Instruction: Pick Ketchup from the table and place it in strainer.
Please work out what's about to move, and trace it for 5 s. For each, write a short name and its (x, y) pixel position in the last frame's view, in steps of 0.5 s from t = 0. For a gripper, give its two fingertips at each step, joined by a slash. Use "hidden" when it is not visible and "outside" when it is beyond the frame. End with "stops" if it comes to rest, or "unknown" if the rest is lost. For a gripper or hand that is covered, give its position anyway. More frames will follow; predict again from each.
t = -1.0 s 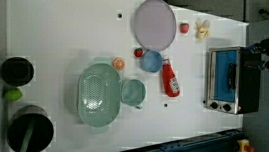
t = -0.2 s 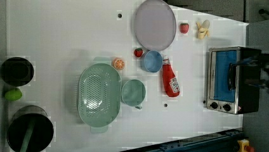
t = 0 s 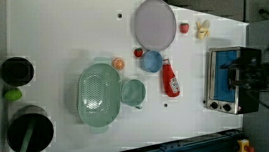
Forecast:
red ketchup bottle: (170, 79) (170, 79) (170, 78) (169, 78) (169, 77) (174, 77) (179, 76) (175, 74) (158, 78) (110, 95) (97, 99)
black robot gripper: (221, 67)/(231, 83) (190, 84)/(205, 88) (181, 84)/(194, 85) (173, 85)/(185, 85) (165, 86)/(176, 85) (169, 85)/(181, 85) (174, 85)/(185, 85) (169, 85)/(181, 86) (150, 90)/(163, 92) (101, 106)/(115, 108) (90, 107)/(105, 107)

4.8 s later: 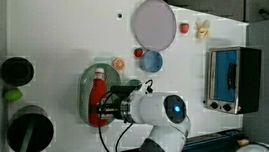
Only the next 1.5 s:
black robot gripper: (90, 109)/(104, 109) (93, 103)/(108, 104) (133, 86)/(153, 96) (194, 76)/(211, 92)

